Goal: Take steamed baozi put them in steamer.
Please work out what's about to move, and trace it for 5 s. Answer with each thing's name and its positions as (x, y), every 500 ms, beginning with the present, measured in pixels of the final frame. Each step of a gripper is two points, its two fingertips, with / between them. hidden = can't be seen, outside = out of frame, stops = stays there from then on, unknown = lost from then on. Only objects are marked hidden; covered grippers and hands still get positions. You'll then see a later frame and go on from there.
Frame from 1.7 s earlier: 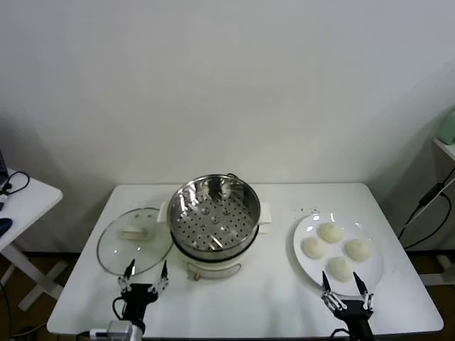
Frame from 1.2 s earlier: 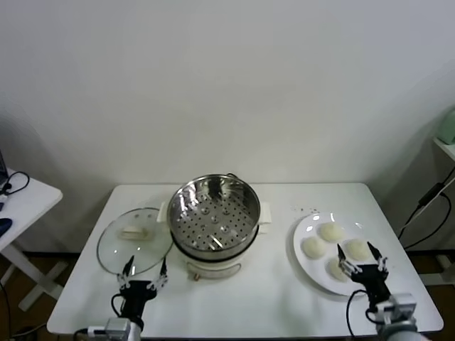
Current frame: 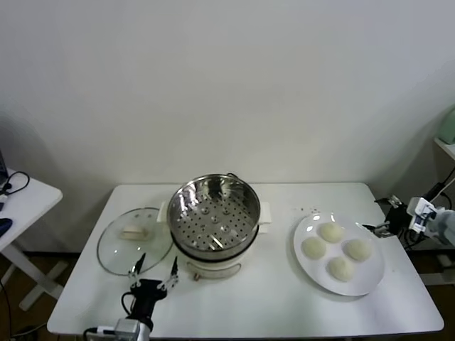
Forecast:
white steamed baozi: (331, 232) (331, 232) (331, 232) (331, 232) (331, 232) (330, 228) (330, 220) (288, 194) (247, 168) (227, 183) (222, 194)
robot's left gripper: (144, 256)/(174, 258) (143, 257)/(173, 260) (140, 259)/(170, 260) stops
robot's right gripper: (372, 206)/(361, 229) (349, 217)/(347, 242) (338, 214)/(343, 238) (331, 221)/(337, 243) (328, 222)/(333, 245) (327, 224)/(331, 242) (323, 206)/(328, 223) (280, 161)/(292, 178) (230, 167)/(250, 179) (213, 185)/(234, 192) (210, 192)/(229, 198)

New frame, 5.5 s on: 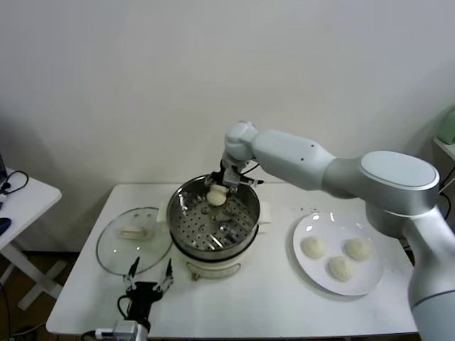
white steamed baozi: (314, 247) (314, 247) (314, 247) (314, 247) (314, 247) (314, 247) (314, 247) (312, 246) (299, 226) (283, 200) (253, 191)
robot's right gripper: (205, 194)/(224, 200) (200, 190)/(224, 199) (223, 172)/(246, 187) (283, 180)/(297, 203) (317, 212)/(324, 237) (319, 231)/(325, 256) (313, 235)/(318, 259) (309, 237)/(314, 258) (310, 228)/(315, 247) (288, 192)/(293, 212) (231, 179)/(236, 201)

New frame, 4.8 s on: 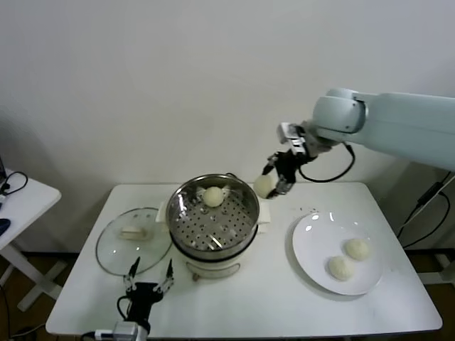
white steamed baozi: (264, 186) (236, 198) (208, 209) (195, 216) stops
robot's left gripper: (138, 261)/(169, 262) (134, 258)/(165, 259) (131, 258)/(163, 258) stops
robot's right gripper: (253, 178)/(258, 200) (208, 187)/(213, 208) (196, 205)/(200, 225) (192, 208)/(195, 228) (191, 203)/(196, 229) (223, 190)/(229, 216) (294, 212)/(302, 240) (330, 243)/(338, 272) (341, 256)/(348, 284) (338, 255)/(345, 282) (336, 254)/(343, 281)

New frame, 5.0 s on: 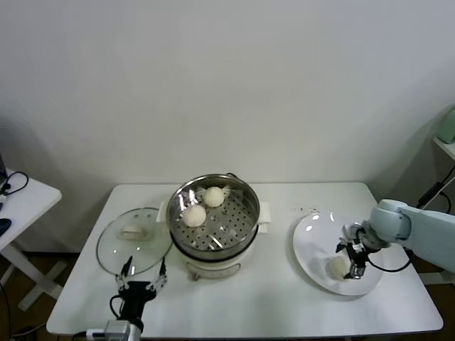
white steamed baozi: (341, 268) (341, 268) (341, 267) (338, 253) (312, 207) (256, 199) (232, 219) (213, 235) (211, 237) stops
robot's right gripper: (336, 254)/(343, 281) (338, 256)/(345, 282) (338, 259)/(343, 279) (333, 242)/(341, 261) (302, 198)/(315, 216) (245, 196)/(263, 208) (211, 225)/(231, 230) (203, 234)/(223, 238) (197, 237)/(221, 243) (205, 223)/(233, 232) (266, 200)/(288, 222)

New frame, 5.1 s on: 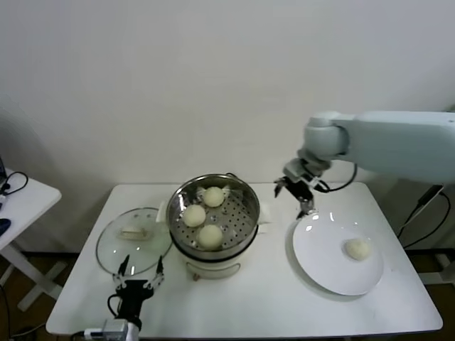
white steamed baozi: (358, 249) (358, 249) (358, 249) (358, 249) (358, 249) (357, 239) (315, 217) (272, 194) (251, 192) (243, 203) (236, 214)
robot's right gripper: (282, 200)/(301, 223) (332, 218)/(346, 243) (351, 234)/(362, 259) (354, 237)/(364, 262) (354, 241)/(362, 261) (353, 232)/(359, 249) (325, 190)/(332, 208) (270, 173)/(276, 192) (243, 191)/(247, 210) (238, 205)/(241, 223) (235, 204)/(238, 228)

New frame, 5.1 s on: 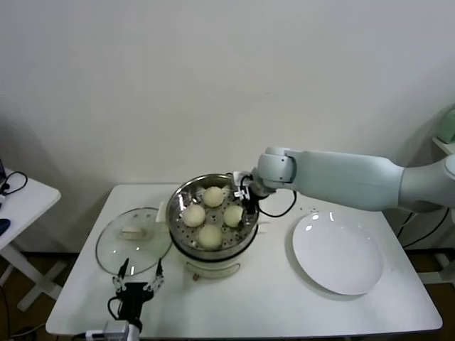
robot's left gripper: (127, 261)/(158, 260) (126, 261)/(158, 260) (124, 260)/(155, 260) (121, 259)/(152, 259) (116, 256)/(147, 257) (97, 244)/(128, 250) (95, 235)/(115, 247) (110, 232)/(121, 247) (119, 228)/(126, 244) (123, 221)/(129, 238) (126, 218)/(132, 235)
robot's right gripper: (236, 202)/(239, 228) (238, 185)/(240, 212) (248, 155)/(242, 182) (283, 138)/(265, 162) (334, 172)/(308, 184) (360, 237)/(333, 239) (373, 260)/(345, 256) (379, 267)/(351, 260) (384, 269)/(355, 262) stops

